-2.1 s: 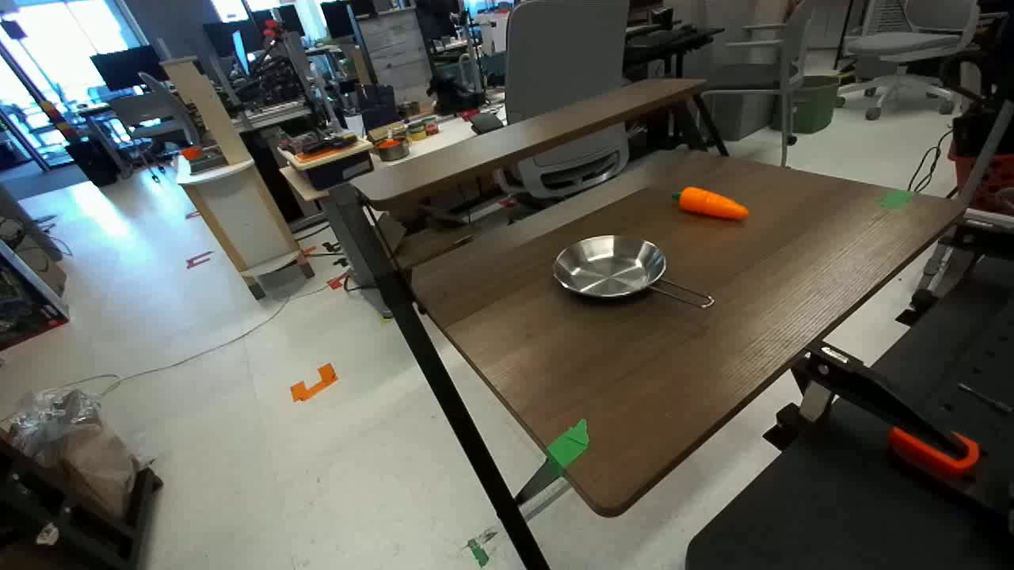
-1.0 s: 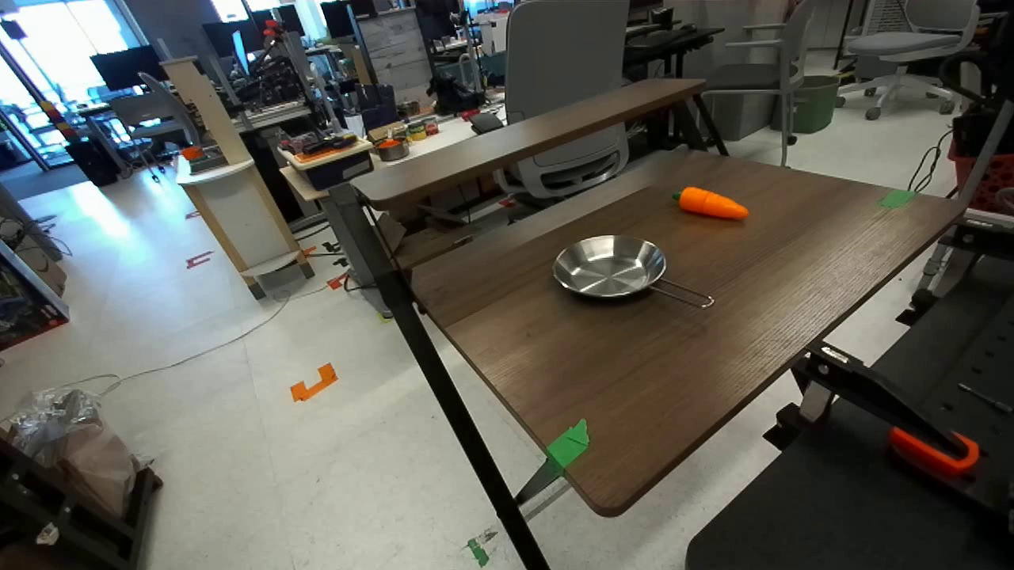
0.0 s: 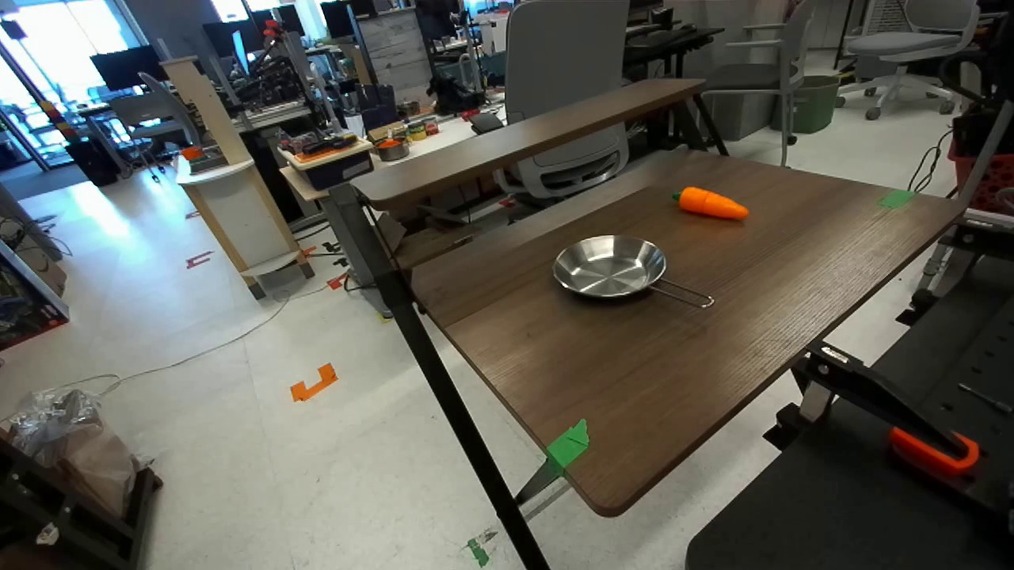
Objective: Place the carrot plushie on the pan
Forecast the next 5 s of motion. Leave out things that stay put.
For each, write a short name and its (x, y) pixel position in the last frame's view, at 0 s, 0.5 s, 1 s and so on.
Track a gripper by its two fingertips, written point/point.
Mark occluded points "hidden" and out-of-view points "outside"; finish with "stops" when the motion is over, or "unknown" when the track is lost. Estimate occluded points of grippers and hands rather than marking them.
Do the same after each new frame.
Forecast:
gripper: outside outside outside outside outside outside outside outside (879, 30)/(826, 49) (785, 95)/(742, 117) (751, 142)/(711, 166)

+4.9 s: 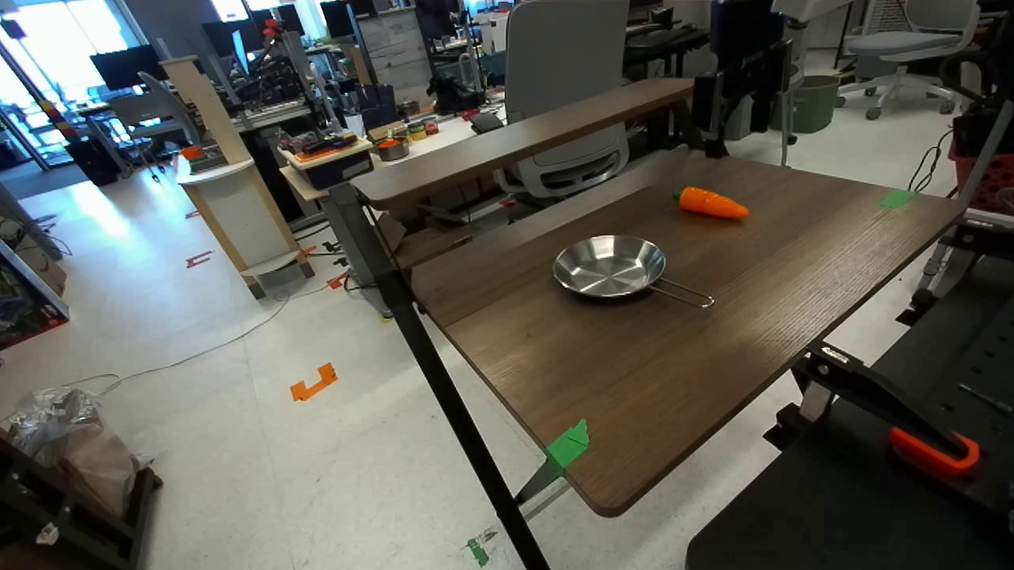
orange carrot plushie: (710, 203) (710, 203) (710, 203) (710, 203) (709, 199) (706, 191) (704, 184) (698, 129) (686, 100) (673, 101) (646, 120)
gripper: (759, 131)/(718, 156) (730, 164)/(693, 188) (713, 182)/(676, 206) (710, 195)/(674, 219) (709, 199)/(675, 222) (697, 209)/(680, 220) (695, 203)/(679, 213) (683, 137)/(665, 145) (666, 84)/(648, 90) (652, 106)/(632, 113) (636, 125)/(609, 130)

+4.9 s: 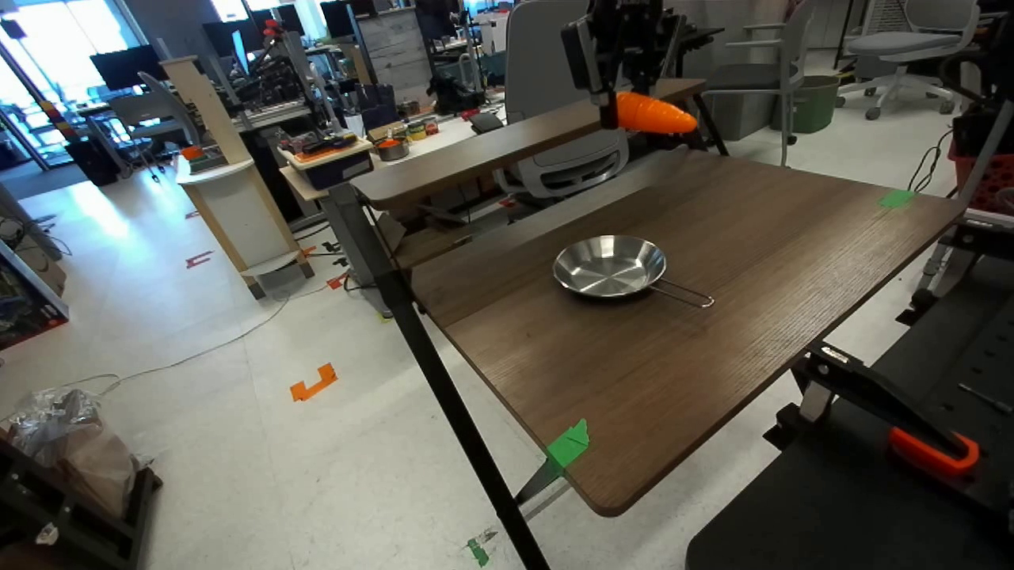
orange carrot plushie: (650, 114) (624, 162) (624, 223) (613, 232) (612, 264) stops
gripper: (639, 123)/(613, 129) (619, 168)/(591, 174) (621, 225)/(593, 232) (610, 225)/(583, 231) (618, 211)/(564, 226) (607, 193)/(552, 210) (604, 177)/(552, 194) stops

